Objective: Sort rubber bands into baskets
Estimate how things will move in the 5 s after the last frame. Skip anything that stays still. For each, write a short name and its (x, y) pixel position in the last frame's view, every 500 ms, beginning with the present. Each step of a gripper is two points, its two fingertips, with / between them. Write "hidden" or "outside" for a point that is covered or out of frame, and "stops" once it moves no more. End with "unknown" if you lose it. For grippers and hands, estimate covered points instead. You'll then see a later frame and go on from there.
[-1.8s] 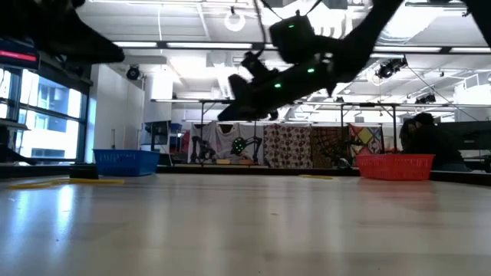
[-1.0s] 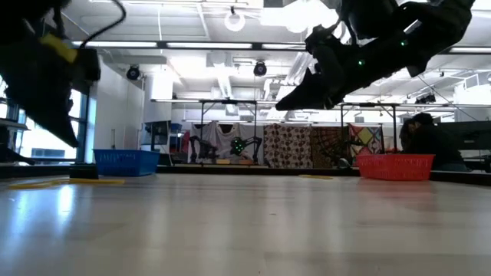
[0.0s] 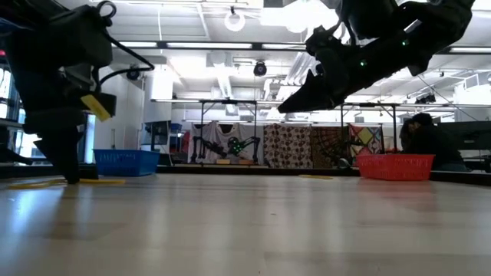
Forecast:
large yellow rubber band: (67, 183) (146, 148) (211, 120) (247, 109) (257, 109) (265, 109) (291, 106) hidden hidden hidden hidden
robot's left gripper: (73, 183)/(73, 183) (155, 128)/(155, 128) (202, 109)/(202, 109) (247, 98)/(247, 98) (252, 96)/(252, 96) (257, 88)/(257, 88) (255, 86)/(257, 80) (258, 74)/(258, 73) (271, 62)/(271, 62) stops
robot's right gripper: (278, 111)/(278, 111) (288, 109)/(288, 110) (274, 99)/(275, 101) (261, 103)/(264, 101) (264, 109)/(266, 104) (266, 116)/(266, 115) (309, 85)/(309, 85) (457, 36)/(457, 36) outside outside outside

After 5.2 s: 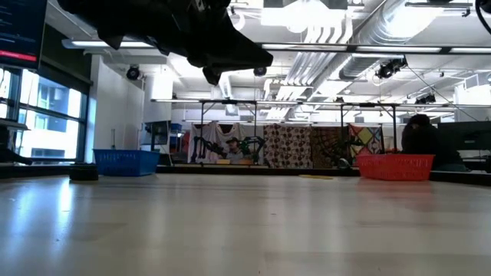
yellow rubber band: (316, 177) (316, 177) (316, 177) (316, 177) (316, 177) (316, 177) (316, 177) (316, 177) (316, 177) (316, 177) (349, 155)
robot's left gripper: (272, 60)/(272, 60) (272, 60)/(272, 60) (270, 63)/(270, 63) (270, 64)/(270, 64) (262, 69)/(262, 69) (244, 56)/(244, 56) (227, 77)/(227, 77) (227, 79)/(227, 79) (226, 81)/(226, 81) stops
robot's right gripper: outside outside outside outside outside outside (389, 132)/(389, 132) (323, 134)/(327, 135) (319, 163)/(326, 162) (317, 179)/(324, 179) (317, 177)/(317, 177)

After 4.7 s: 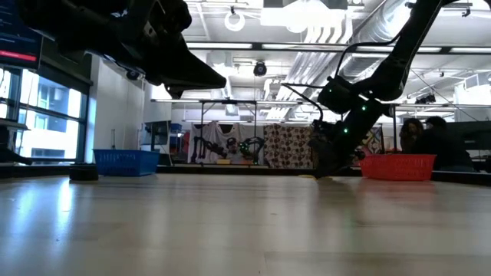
yellow rubber band: (316, 177) (371, 140) (426, 102) (480, 65) hidden hidden hidden hidden hidden hidden hidden
robot's left gripper: (225, 83)/(225, 83) (225, 85)/(225, 85) (224, 89)/(224, 89) (224, 92)/(224, 92) (224, 92)/(224, 92) (224, 92)/(224, 92) (224, 91)/(224, 91) (224, 91)/(224, 91) (215, 84)/(215, 84) (164, 81)/(164, 81) (89, 128)/(88, 127)
robot's right gripper: (317, 180)/(322, 180) (313, 161)/(313, 161) (348, 98)/(348, 98) outside outside outside outside outside outside outside (405, 107)/(405, 107)

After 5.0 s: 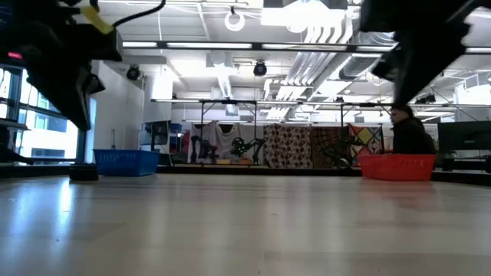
wide black band: (84, 172) (84, 172) (84, 172) (94, 165) (104, 157) (112, 150) hidden hidden hidden hidden hidden
robot's left gripper: (89, 128)/(88, 127) (74, 147)/(69, 147) (91, 152)/(88, 153) (80, 173)/(77, 177) (82, 174)/(81, 175) (124, 142)/(124, 142) (137, 135)/(137, 135) (143, 145)/(143, 145) (145, 142)/(149, 142) (175, 99)/(178, 98) (185, 60)/(185, 58)
robot's right gripper: (405, 107)/(405, 107) (363, 110)/(363, 110) (360, 108)/(360, 108) (359, 107)/(359, 107) (358, 106)/(358, 106) (354, 103)/(354, 103) (344, 97)/(344, 97) (344, 97)/(344, 97) (342, 97)/(342, 97) (308, 105)/(308, 105) (301, 98)/(301, 98)

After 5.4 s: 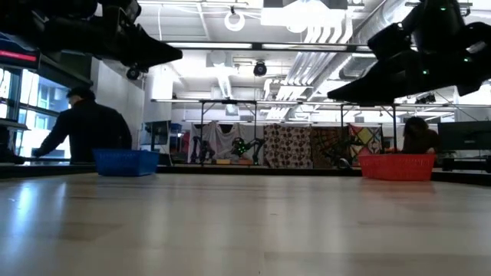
robot's left gripper: (183, 55)/(182, 55) (178, 56)/(178, 56) (148, 53)/(148, 53) (127, 63)/(127, 63) (124, 60)/(124, 60) (129, 69)/(129, 69) (131, 74)/(131, 74) (132, 75)/(132, 75) (132, 75)/(132, 75) (130, 71)/(130, 71) (130, 71)/(130, 71)
robot's right gripper: (326, 96)/(326, 96) (346, 96)/(346, 96) (347, 97)/(347, 97) (347, 95)/(347, 95) (358, 93)/(358, 93) (374, 82)/(374, 82) (373, 83)/(373, 83) (371, 89)/(371, 89) stops

